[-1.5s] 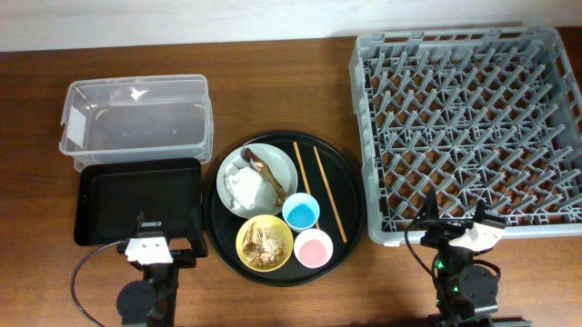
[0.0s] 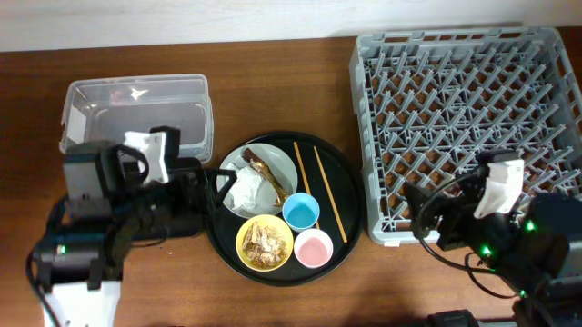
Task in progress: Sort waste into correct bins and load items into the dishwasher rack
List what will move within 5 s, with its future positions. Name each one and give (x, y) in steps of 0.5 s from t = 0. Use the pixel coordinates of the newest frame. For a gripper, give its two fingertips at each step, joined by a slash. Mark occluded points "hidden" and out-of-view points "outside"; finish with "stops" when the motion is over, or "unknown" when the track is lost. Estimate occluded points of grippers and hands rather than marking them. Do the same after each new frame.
blue cup: (301, 212) (305, 194) (309, 176) (348, 177) (396, 182) (408, 202) (402, 207) (399, 209) (399, 209) hidden hidden
pink cup: (313, 248) (307, 260) (300, 271) (299, 273) (299, 273) (299, 273) hidden (307, 269) (321, 239) (330, 208) (374, 202)
robot's left gripper: (201, 178)/(234, 176) (292, 217)/(293, 218) (267, 164)/(267, 164) (323, 181)/(323, 181) (275, 171)/(305, 182) (254, 180)/(286, 185) (274, 257)/(305, 275) (296, 264)/(297, 264) (298, 214)/(298, 214) (296, 206)/(296, 206) (254, 200)/(287, 205)
robot's right gripper: (405, 187)/(454, 179) (380, 202)/(421, 197) (379, 202)/(420, 197) (336, 214)/(340, 180) (378, 202)/(399, 194) (385, 208)/(432, 214) (393, 195)/(442, 196) (385, 200)/(431, 197) (384, 203)/(430, 199) (340, 223)/(328, 182) (397, 188)/(415, 184)

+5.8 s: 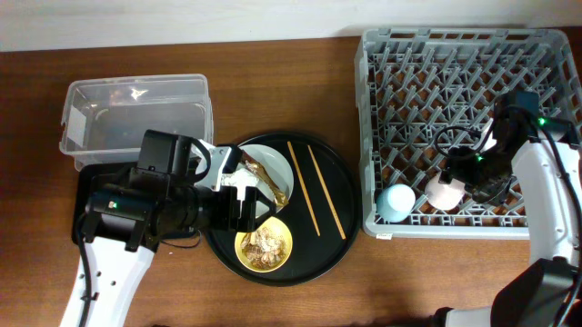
yellow bowl: (264, 244) (264, 244) (235, 216) (180, 182) (172, 176) (203, 197) (272, 245) (284, 251) stops
food scraps: (264, 245) (264, 245) (232, 220) (175, 191) (173, 193) stops
gold wrapper: (262, 177) (262, 177) (262, 177) (262, 177) (262, 177) (262, 177) (262, 177) (254, 174) (212, 158) (170, 143) (145, 134)
robot's left gripper: (236, 206)/(275, 209) (266, 237)/(296, 246) (293, 248)/(293, 248) (188, 169)/(188, 169) (170, 156)/(170, 156) (189, 182)/(189, 182) (305, 256)/(310, 258) (260, 176)/(281, 176) (208, 101)/(208, 101) (225, 159)/(259, 161) (236, 144)/(236, 144)
robot's right gripper: (440, 181)/(471, 195) (428, 170)/(467, 172) (423, 173)/(460, 178) (423, 173)/(459, 177) (423, 174)/(459, 178) (422, 176)/(458, 180) stops

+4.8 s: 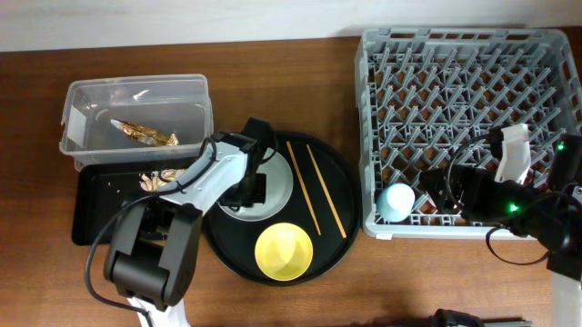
yellow bowl: (284, 251) (284, 251) (284, 251) (284, 251) (284, 251) (284, 251) (286, 253) (310, 231) (446, 94) (464, 119) (436, 135)
robot's left gripper: (241, 201)/(249, 201) (153, 111)/(164, 108) (100, 162)/(173, 163) (46, 207)/(132, 208) (158, 198)/(211, 209) (180, 205)/(226, 216) stops
robot's right gripper: (421, 177)/(458, 182) (421, 178)/(458, 183) (421, 197)/(466, 191) (418, 177)/(458, 178) (401, 162)/(431, 179) (393, 159)/(420, 179) (304, 217)/(334, 202) (322, 235)/(322, 235) (496, 104)/(497, 104) (468, 127)/(468, 126) (267, 193)/(290, 183)

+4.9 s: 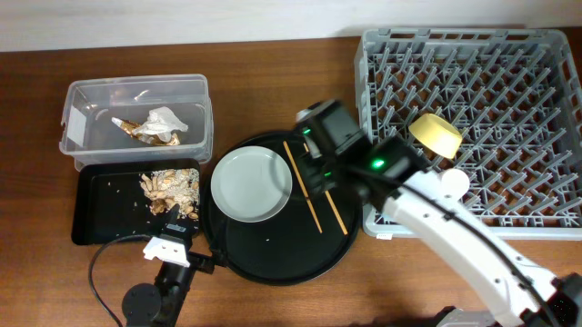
grey plate: (251, 183) (269, 174) (363, 119) (510, 106) (489, 124) stops
wooden chopstick: (302, 186) (302, 186) (302, 186) (302, 186) (303, 186) (309, 185) (314, 184) hidden hidden (376, 118) (376, 118)
wooden chopstick: (326, 189) (325, 189) (325, 187) (325, 187) (325, 187) (326, 189) (326, 190) (326, 191) (327, 193) (330, 197) (373, 137)
robot's right gripper: (310, 164)/(333, 151) (283, 215)/(287, 215) (465, 109)/(465, 109) (504, 111)/(517, 112) (296, 180)/(315, 172) (306, 213)/(309, 211) (313, 196)/(321, 193) (353, 141)/(354, 140) (320, 175)/(341, 170) (337, 214)/(337, 214) (375, 139)/(394, 140)

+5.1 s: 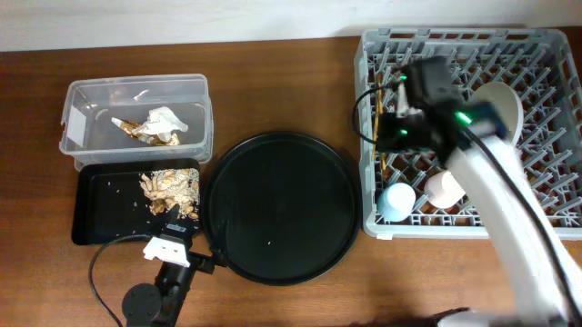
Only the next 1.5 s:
robot's right gripper: (380, 135)/(402, 136) (477, 226)/(546, 219) (415, 193)/(462, 197) (415, 193)/(462, 197)

